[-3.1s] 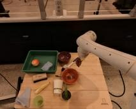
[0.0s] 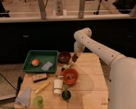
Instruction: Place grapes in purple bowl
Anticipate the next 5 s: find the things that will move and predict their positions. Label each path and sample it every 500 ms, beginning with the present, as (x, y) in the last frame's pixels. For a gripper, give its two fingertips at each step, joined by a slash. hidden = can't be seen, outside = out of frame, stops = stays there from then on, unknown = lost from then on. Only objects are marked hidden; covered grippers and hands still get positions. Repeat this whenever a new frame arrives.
dark red grapes: (75, 58) (74, 57) (74, 57) (73, 56) (73, 56) (71, 54) (69, 53) (68, 53) (67, 54) (67, 55) (67, 57)
robot's right gripper: (77, 56)/(76, 56) (76, 56)/(75, 55) (75, 55)/(75, 55) (75, 55)/(75, 54) (75, 54)/(74, 53) (73, 53)/(72, 52) (71, 52)/(70, 51) (70, 53)/(67, 50) (72, 55)/(62, 49) (72, 56)/(61, 50) (72, 56)/(61, 51)

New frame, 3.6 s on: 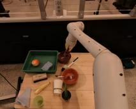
dark red grapes: (67, 52) (67, 54) (67, 55) (67, 57) stops
robot's right gripper: (70, 53)/(66, 50) (72, 55)/(62, 49) (72, 56)/(61, 50) stops

